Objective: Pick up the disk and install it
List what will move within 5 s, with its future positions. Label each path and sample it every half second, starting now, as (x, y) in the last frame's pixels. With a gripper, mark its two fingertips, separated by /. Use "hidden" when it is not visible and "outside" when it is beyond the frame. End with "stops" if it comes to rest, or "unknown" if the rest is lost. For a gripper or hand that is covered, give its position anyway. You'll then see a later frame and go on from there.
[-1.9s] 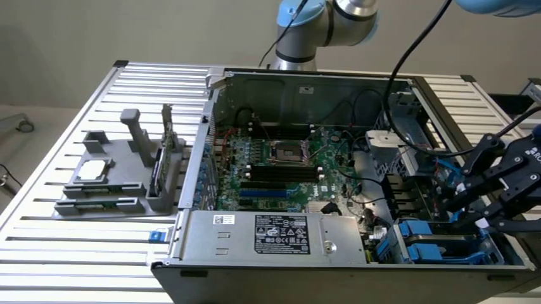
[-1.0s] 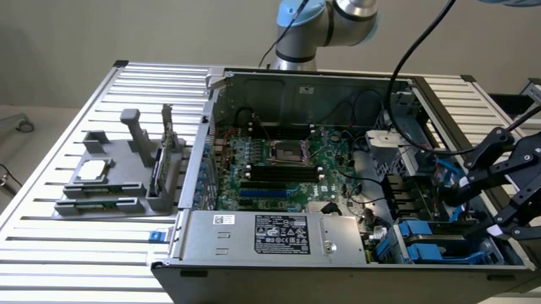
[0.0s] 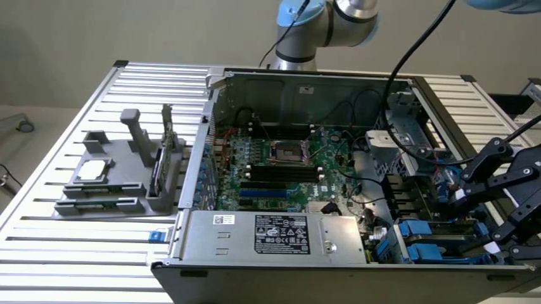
gripper: (465, 253)/(448, 219) (456, 260)/(439, 225) (444, 262)/(429, 227) (432, 261)/(417, 226) (422, 251)/(409, 218) (420, 246)/(407, 213) (420, 246)/(407, 213) (420, 246)/(407, 213) (420, 246)/(407, 213) (416, 240)/(408, 220) (420, 233)/(413, 216)

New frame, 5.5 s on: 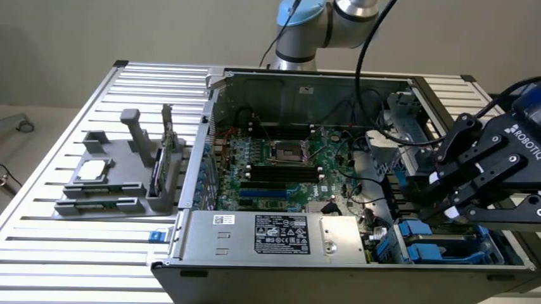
gripper: (428, 225)/(420, 208) (438, 214)/(430, 197) (447, 206)/(438, 188) (450, 202)/(440, 184) (450, 201)/(441, 183) (446, 194)/(437, 177) (436, 178)/(428, 162) (436, 170)/(428, 155) (442, 167)/(434, 154) (448, 167)/(439, 154) (442, 169)/(433, 156)

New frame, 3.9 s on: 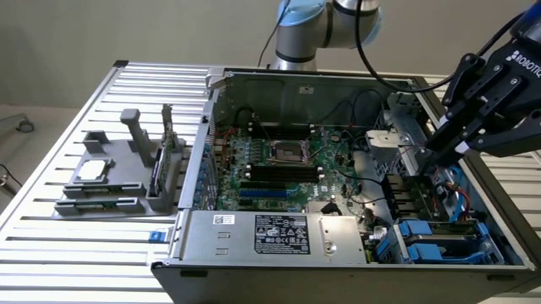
gripper: (441, 167)/(433, 153) (447, 167)/(439, 154) (443, 169)/(434, 156) (439, 168)/(431, 156) (438, 165)/(430, 153) (439, 164)/(431, 152) (442, 166)/(433, 155) (440, 168)/(431, 157) (430, 163)/(422, 153) (426, 157)/(420, 147) (432, 155)/(425, 146)

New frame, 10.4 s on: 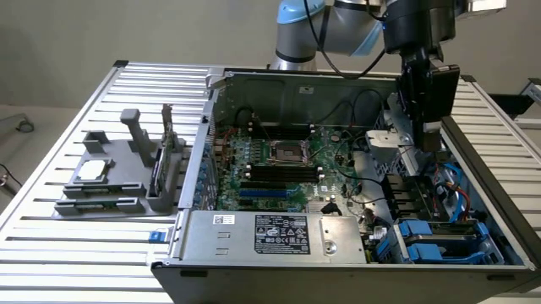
gripper: (431, 155)/(425, 151) (433, 157)/(426, 154) (433, 160)/(426, 157) (435, 160)/(428, 157) (437, 161)/(430, 158) (438, 161)/(434, 160) (439, 163)/(437, 162) (443, 169)/(440, 168) (445, 177)/(442, 176) (445, 185)/(442, 184) (442, 189)/(440, 188)

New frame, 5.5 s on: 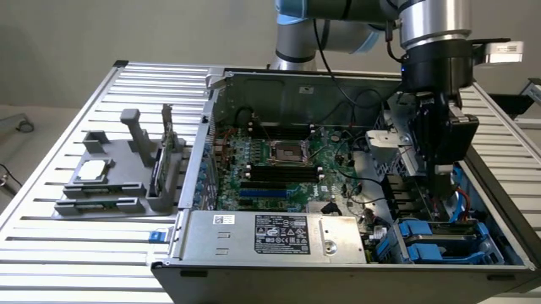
gripper: (441, 195)/(438, 193) (440, 198)/(437, 196) (437, 199)/(434, 197) (433, 199)/(431, 197) (435, 198)/(433, 196) (437, 198)/(435, 195) (438, 199)/(435, 196) (442, 200)/(440, 197) (448, 202)/(445, 199) (451, 211)/(448, 208) (453, 219)/(450, 216)

